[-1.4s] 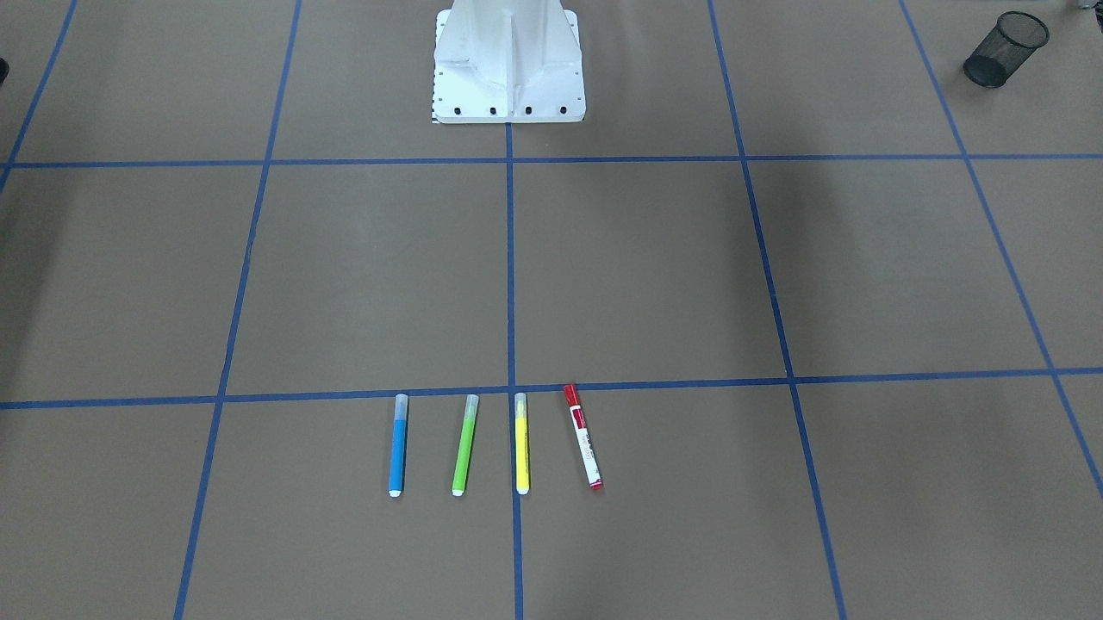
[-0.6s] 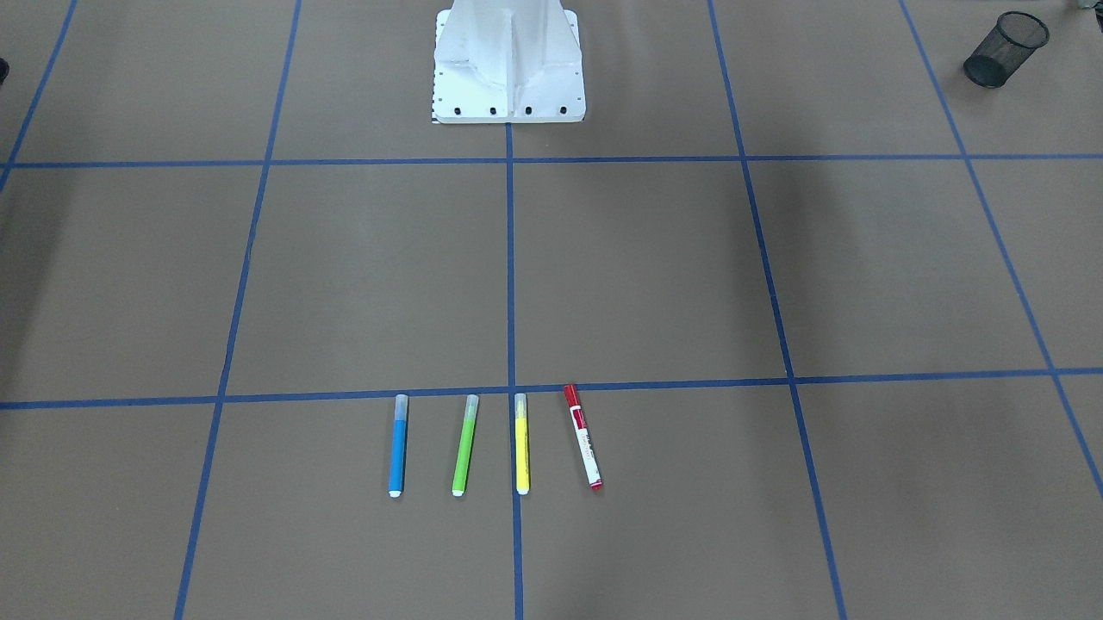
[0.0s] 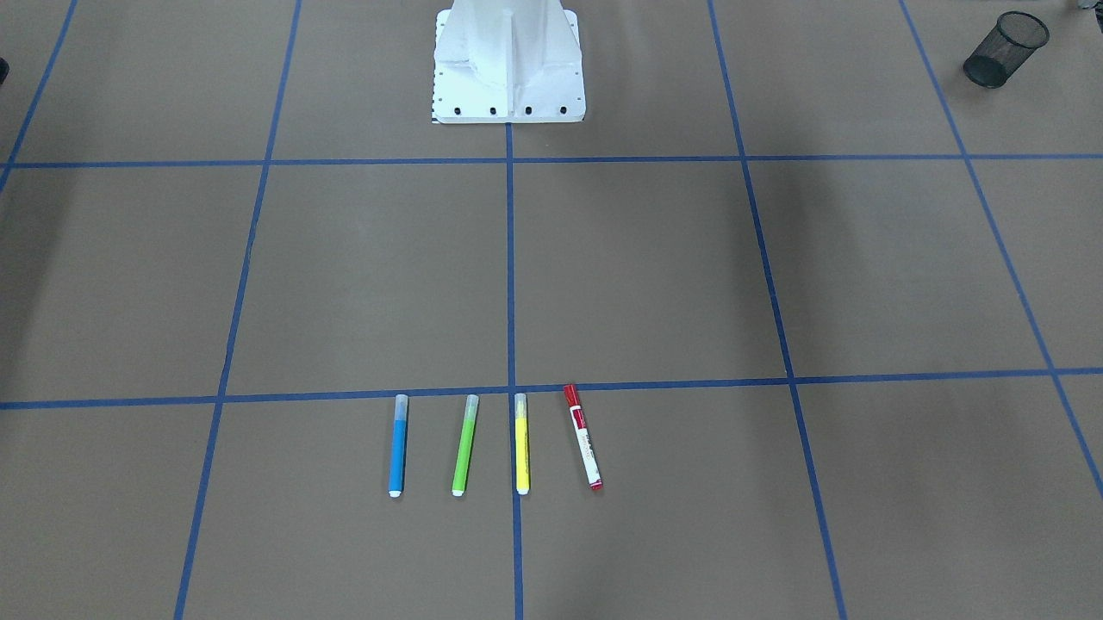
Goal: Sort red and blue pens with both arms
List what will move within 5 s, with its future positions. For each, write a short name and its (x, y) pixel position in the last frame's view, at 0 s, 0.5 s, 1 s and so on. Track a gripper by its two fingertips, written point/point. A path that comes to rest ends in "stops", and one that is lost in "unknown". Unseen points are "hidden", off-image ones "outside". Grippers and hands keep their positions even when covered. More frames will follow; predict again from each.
robot's left gripper: outside outside outside outside outside (977, 339)/(900, 330) (754, 353)/(683, 348) (642, 385)/(574, 386) (608, 400)/(543, 407) (610, 410)/(550, 420) (603, 409)/(550, 418)
robot's right gripper: outside outside outside outside outside outside outside (11, 384)/outside (84, 389)/(3, 394) (110, 389)/(31, 393) (118, 387)/(39, 391)

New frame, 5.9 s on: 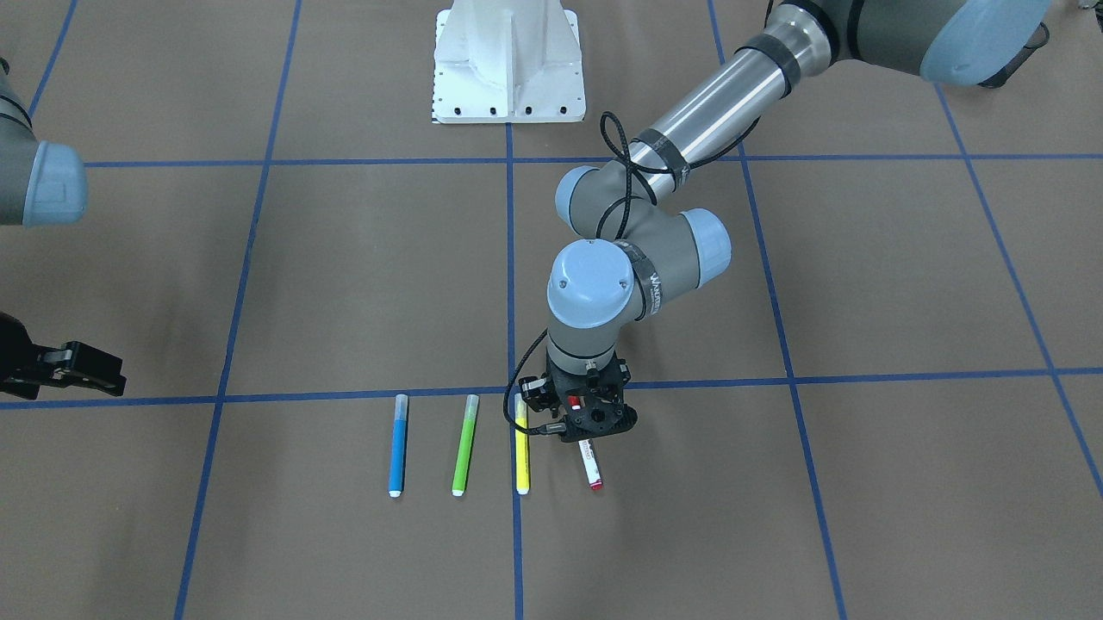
red and white marker pen: (582, 437) (581, 437) (583, 440) (628, 458) (686, 481) (718, 498) (733, 491) (741, 478) (745, 470) stops
robot's left gripper: (585, 404)/(549, 411) (575, 407)/(563, 409) (573, 408)/(561, 411) (606, 419)/(594, 422) (675, 446)/(663, 449) (706, 459)/(693, 461) (721, 453)/(709, 455) (731, 432)/(718, 434) stops
robot's right gripper: (119, 388)/(41, 391) (119, 387)/(40, 391) (119, 388)/(40, 392) (200, 394)/(122, 392) (315, 408)/(245, 404) (374, 413)/(306, 413) (396, 408)/(330, 412) (405, 413)/(340, 418) (414, 414)/(353, 421) (421, 409)/(364, 416) (420, 409)/(370, 415)

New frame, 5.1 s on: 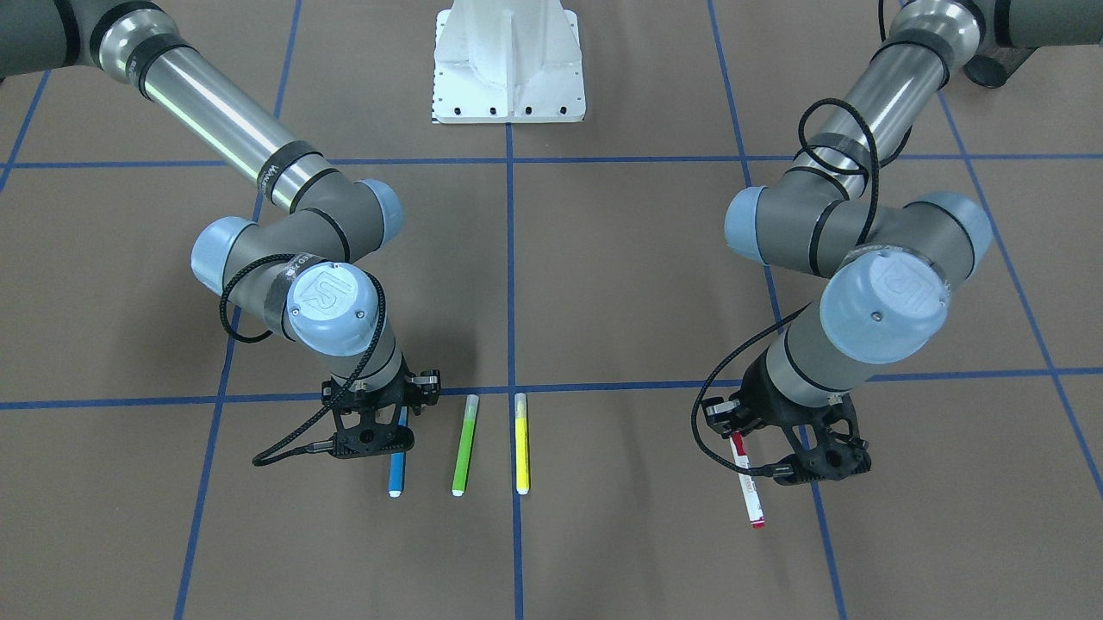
red and white marker pen: (745, 470) (745, 470) (750, 468) (766, 459) (840, 442) (951, 418) hidden hidden hidden hidden hidden
blue pen: (398, 446) (398, 446) (386, 449) (346, 458) (240, 442) (93, 410) hidden hidden hidden hidden hidden
robot's left gripper: (732, 429)/(719, 430) (732, 429)/(719, 430) (732, 429)/(719, 430) (742, 427)/(729, 428) (808, 398)/(795, 398) (932, 375)/(917, 374) (1071, 353)/(1055, 350) outside outside stops
robot's right gripper: (419, 410)/(370, 415) (411, 412)/(378, 416) (404, 414)/(392, 416) (385, 423)/(372, 425) (246, 403)/(232, 406) (103, 368)/(86, 371) (22, 321)/(5, 323) outside outside outside outside

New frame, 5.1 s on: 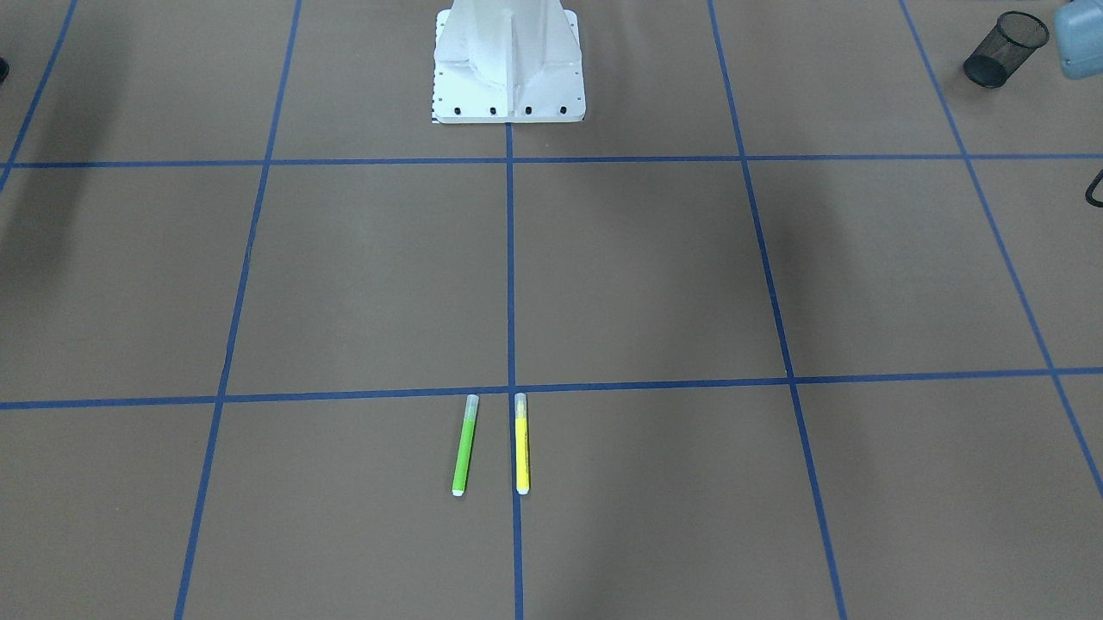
robot's left gripper: outside outside outside outside outside outside outside/(1101, 226) outside/(1095, 191) outside/(1096, 161) outside/(1096, 133) outside

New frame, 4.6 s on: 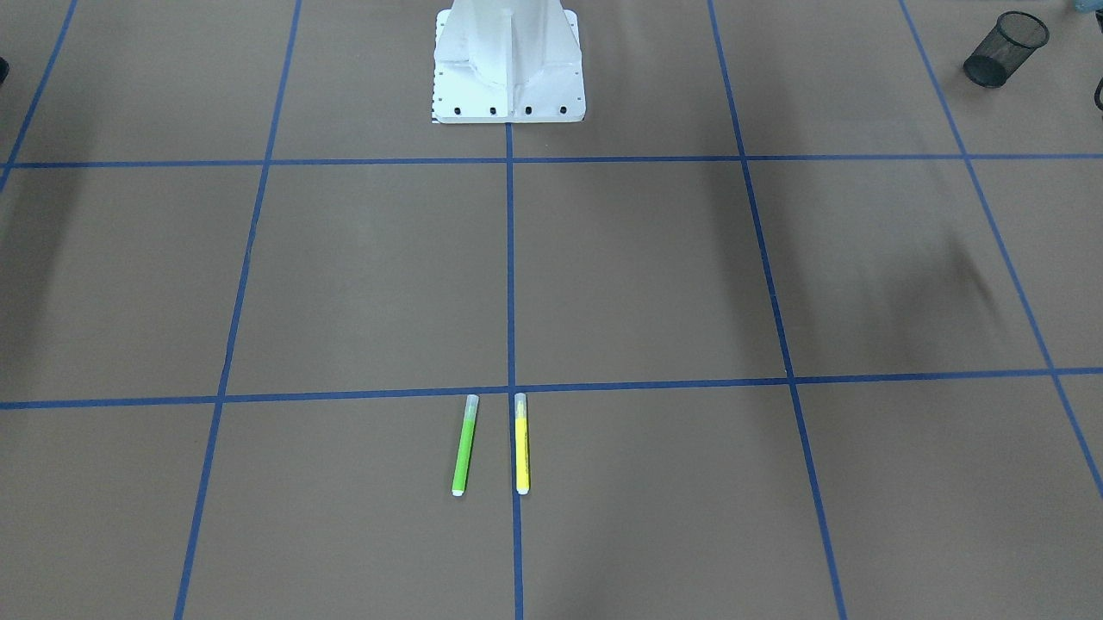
red and white marker pen: hidden hidden hidden (1093, 15) (1061, 5) (1050, 3) (1040, 2) (1029, 0) (1021, 13) (1013, 27) (1008, 35)
robot's left gripper: outside/(1101, 125) outside outside/(1099, 62) outside outside outside outside outside outside outside outside

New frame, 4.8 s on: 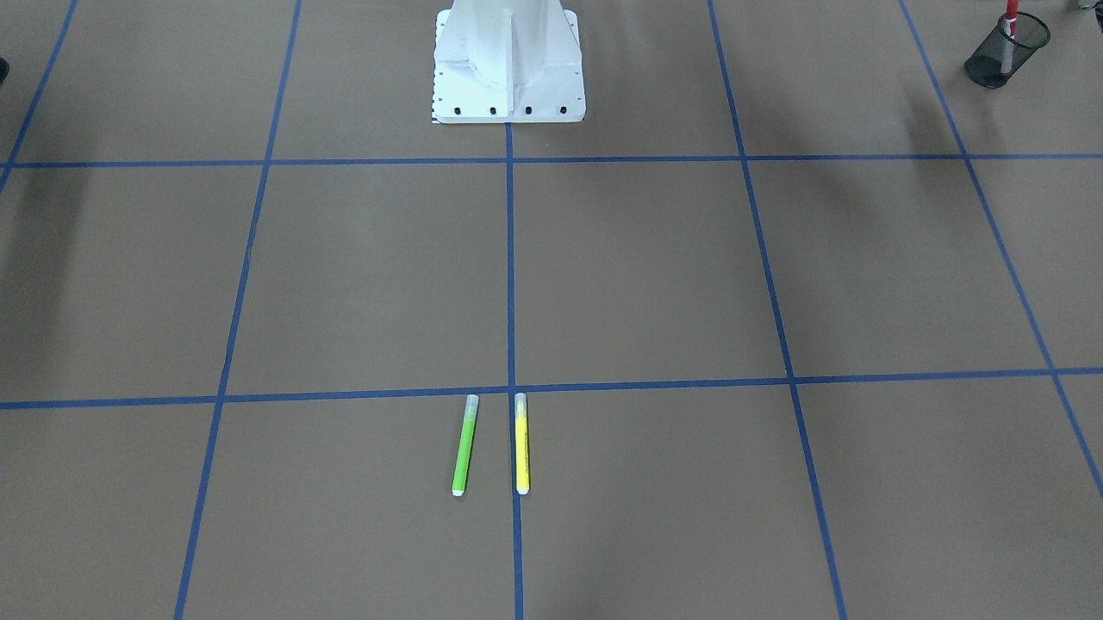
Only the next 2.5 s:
robot's left gripper: outside outside/(1063, 8) outside outside outside outside

